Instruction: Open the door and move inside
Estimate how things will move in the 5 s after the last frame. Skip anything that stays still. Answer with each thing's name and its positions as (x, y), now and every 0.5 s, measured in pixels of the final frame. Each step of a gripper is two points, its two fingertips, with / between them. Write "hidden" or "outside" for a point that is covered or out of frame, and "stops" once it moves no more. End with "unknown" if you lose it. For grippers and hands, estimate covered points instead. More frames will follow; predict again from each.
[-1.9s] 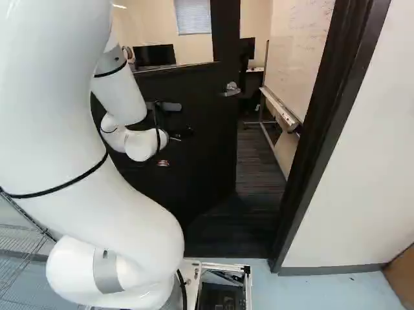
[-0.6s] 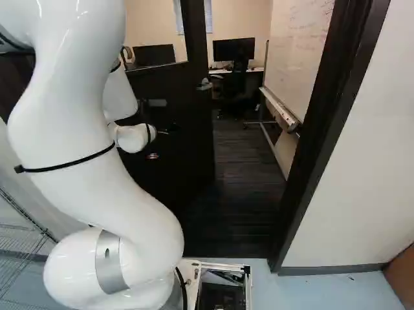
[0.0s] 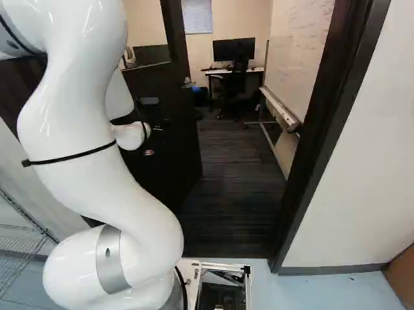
dark wooden door with window: (142, 104) (136, 103) (131, 102) (126, 101) (119, 101) (118, 101) (116, 101) stops
black robot gripper: (167, 119)/(145, 118) (161, 118)/(140, 116) (157, 116)/(136, 114) (153, 114)/(132, 113) (153, 114)/(132, 113) (159, 114)/(138, 113) (166, 114)/(144, 113) (169, 116)/(147, 114) (179, 119)/(155, 117) (191, 127)/(164, 124) (201, 137)/(171, 133)

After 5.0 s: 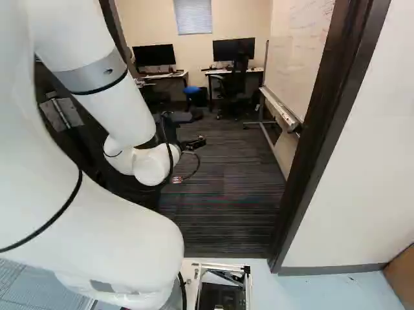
dark wooden door with window: (114, 101) (113, 101) (112, 101) (111, 101) (106, 106) (93, 117) (75, 131) (58, 148) (51, 163) (44, 176) (36, 187)
black robot gripper: (201, 137)/(171, 133) (206, 144)/(174, 139) stops

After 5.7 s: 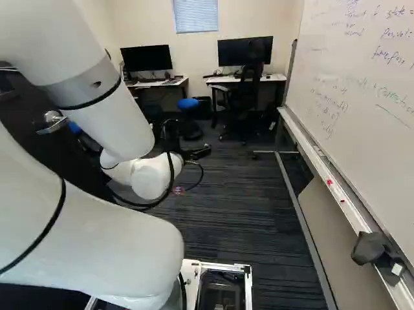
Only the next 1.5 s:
dark wooden door with window: (26, 203) (19, 234) (14, 252) hidden

